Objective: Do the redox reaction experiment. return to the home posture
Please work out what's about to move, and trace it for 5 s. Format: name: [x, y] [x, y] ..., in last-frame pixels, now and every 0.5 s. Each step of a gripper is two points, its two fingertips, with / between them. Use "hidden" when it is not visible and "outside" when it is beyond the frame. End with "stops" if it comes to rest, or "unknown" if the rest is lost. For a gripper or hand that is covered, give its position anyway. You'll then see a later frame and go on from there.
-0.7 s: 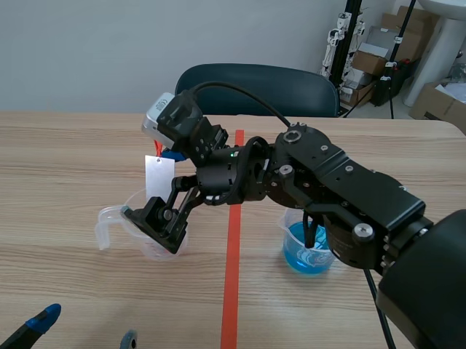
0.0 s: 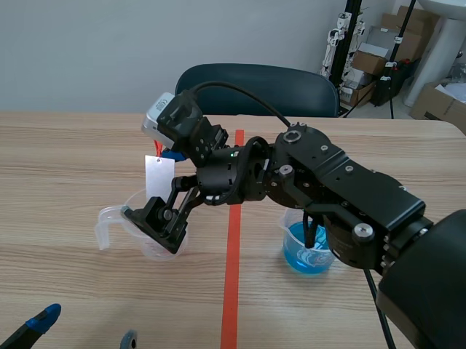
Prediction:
robot's left gripper: [53, 312]/[120, 333] [53, 312]/[120, 333] outside outside outside outside outside/[11, 204] outside/[32, 206] outside/[32, 206] outside/[34, 209] outside/[34, 209]
robot's right gripper: [129, 208]/[166, 157] [126, 205]/[164, 153] [145, 183]/[183, 133] [190, 126]/[233, 78] [285, 89]/[344, 42] [365, 105]/[442, 58] [401, 129]/outside [396, 159]/outside [360, 183]/[442, 122] stops

